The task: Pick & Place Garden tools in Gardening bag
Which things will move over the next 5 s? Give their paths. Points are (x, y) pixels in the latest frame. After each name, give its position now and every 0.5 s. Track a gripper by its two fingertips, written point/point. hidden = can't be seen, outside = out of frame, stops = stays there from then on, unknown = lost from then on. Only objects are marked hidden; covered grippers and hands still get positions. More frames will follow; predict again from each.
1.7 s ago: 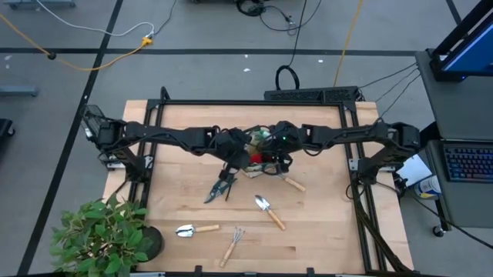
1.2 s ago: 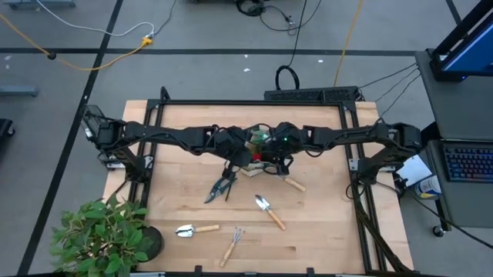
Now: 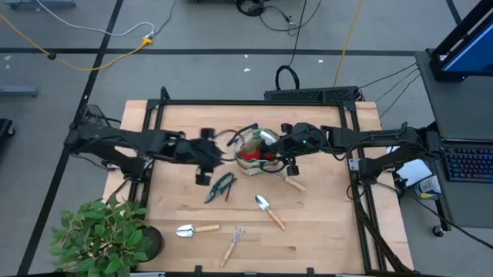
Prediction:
wide trowel with wooden handle: (196, 229) (196, 229) (196, 229) (196, 229) (196, 229) (196, 229) (196, 229) (197, 229) (201, 223) (219, 198) (243, 166)
robot's left gripper: (222, 152)/(221, 161) (209, 156)/(210, 164) (215, 178)/(215, 185) (219, 207)/(218, 214) (218, 221)/(217, 228) (217, 224)/(215, 232) (215, 226)/(214, 233) (215, 225)/(214, 233) (220, 224)/(220, 227) (243, 195)/(242, 199) (263, 166)/(260, 171)

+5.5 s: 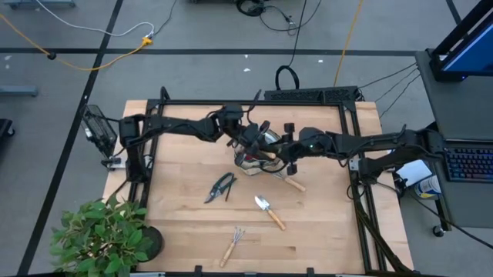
wide trowel with wooden handle: (257, 152) (256, 151) (256, 149) (257, 148) (257, 147) (258, 144) (258, 143) (260, 146) (264, 149) (267, 151) (267, 153)
robot's left gripper: (273, 156)/(271, 159) (272, 154)/(270, 158) (274, 152)/(271, 156) (276, 151)/(275, 154) (275, 146)/(274, 149) (277, 144)/(277, 147) (282, 142)/(281, 145) (284, 148)/(283, 152) (289, 148)/(288, 151) (287, 140)/(288, 144) (287, 141)/(288, 145)
robot's right gripper: (269, 153)/(268, 145) (269, 153)/(268, 145) (274, 151)/(273, 144) (276, 151)/(275, 145) (278, 157)/(277, 149) (284, 140)/(286, 134) (283, 152)/(284, 145) (277, 151)/(279, 143) (276, 160)/(276, 152) (277, 162)/(277, 155) (278, 158)/(278, 151)

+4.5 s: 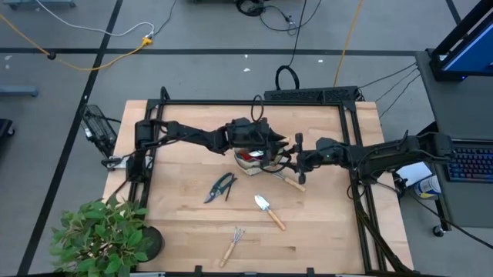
canvas gardening bag: (258, 151) (259, 151) (259, 151) (257, 151) (252, 153) (249, 154) (247, 153) stops
wide trowel with wooden handle: (267, 151) (267, 153) (264, 155) (259, 157) (254, 160) stops
robot's left gripper: (287, 140)/(288, 144) (287, 141)/(288, 145) (275, 133)/(278, 137) (269, 137)/(272, 140) (267, 147)/(269, 151) (265, 150)/(268, 154) (263, 148)/(265, 152) (259, 144)/(263, 155) (242, 138)/(244, 147) (221, 131)/(222, 138) (207, 126)/(209, 133)
robot's right gripper: (277, 162)/(277, 155) (278, 158)/(278, 151) (278, 157)/(278, 153) (278, 155)/(278, 155) (276, 158)/(276, 158) (276, 158)/(276, 158) (276, 158)/(276, 158) (276, 158)/(276, 158) (276, 157)/(276, 157) (276, 168)/(275, 163) (260, 177)/(259, 172)

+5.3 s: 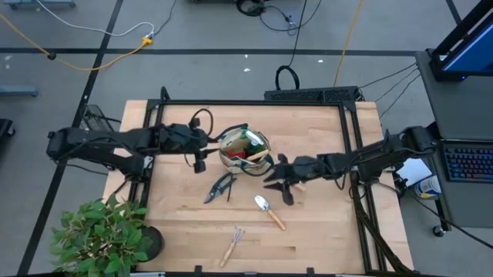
canvas gardening bag: (245, 151) (245, 151) (245, 151) (245, 151) (245, 151) (245, 151) (245, 151) (244, 150) (246, 141) (248, 136) (247, 136)
wide trowel with wooden handle: (252, 158) (252, 158) (252, 158) (252, 158) (252, 158) (252, 158) (252, 158) (250, 158) (251, 150) (253, 144) (253, 144)
narrow trowel with wooden handle: (270, 212) (270, 212) (270, 212) (271, 210) (270, 200) (263, 176) (260, 151) (254, 152) (251, 147) (250, 140) (250, 140)
robot's left gripper: (219, 142)/(220, 149) (221, 144)/(222, 150) (222, 142)/(223, 149) (221, 139)/(223, 146) (221, 140)/(223, 146) (229, 153)/(229, 160) (234, 150)/(234, 156) (234, 154)/(234, 154) (235, 151)/(235, 154) (236, 135)/(237, 146) (237, 143)/(237, 145)
robot's right gripper: (263, 186)/(263, 181) (275, 210)/(276, 201) (271, 220)/(272, 210) (274, 215)/(274, 209) (276, 204)/(276, 201) (266, 179)/(266, 175) (268, 143)/(267, 140) (261, 148)/(260, 146) (265, 139)/(264, 137) (266, 133)/(265, 131) (265, 132)/(264, 130)

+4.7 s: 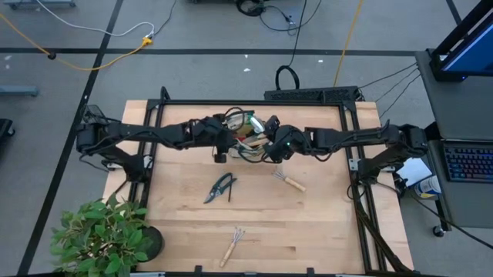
robot's left gripper: (236, 134)/(236, 143) (240, 144)/(240, 145) (241, 146)/(241, 146) (239, 145)/(239, 145) (238, 143)/(238, 143) (237, 143)/(237, 144) (236, 143)/(237, 147) (244, 139)/(245, 144) (250, 135)/(251, 139) (250, 141)/(251, 145) (253, 133)/(254, 137)
robot's right gripper: (265, 134)/(264, 132) (262, 138)/(260, 137) (250, 144)/(248, 143) (251, 140)/(247, 136) (262, 141)/(260, 135) (267, 146)/(266, 139) (268, 147)/(267, 139) (270, 149)/(269, 142) (268, 144)/(269, 137) stops

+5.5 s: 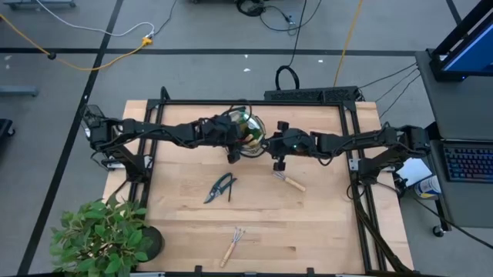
canvas gardening bag: (242, 134) (242, 134) (242, 134) (242, 133) (242, 132) (242, 134) (243, 141) (245, 145) (246, 149) stops
wide trowel with wooden handle: (249, 144) (249, 144) (249, 144) (249, 143) (248, 143) (247, 145) (245, 152) (246, 157) (247, 161) stops
narrow trowel with wooden handle: (246, 140) (246, 140) (246, 140) (245, 140) (244, 140) (243, 142) (242, 148) (244, 153) (246, 157) stops
robot's left gripper: (246, 138)/(247, 142) (246, 137)/(247, 141) (246, 138)/(247, 142) (246, 135)/(247, 144) (238, 139)/(239, 151) (241, 139)/(242, 150) (244, 139)/(245, 147) (251, 153)/(251, 155) (255, 157)/(255, 158) (251, 151)/(251, 152) (252, 161)/(251, 163)
robot's right gripper: (263, 147)/(264, 140) (262, 154)/(261, 150) (261, 149)/(259, 139) (261, 142)/(259, 134) (260, 142)/(258, 136) (259, 137)/(258, 137) (258, 152)/(258, 152) (259, 156)/(259, 156) (260, 161)/(260, 161) stops

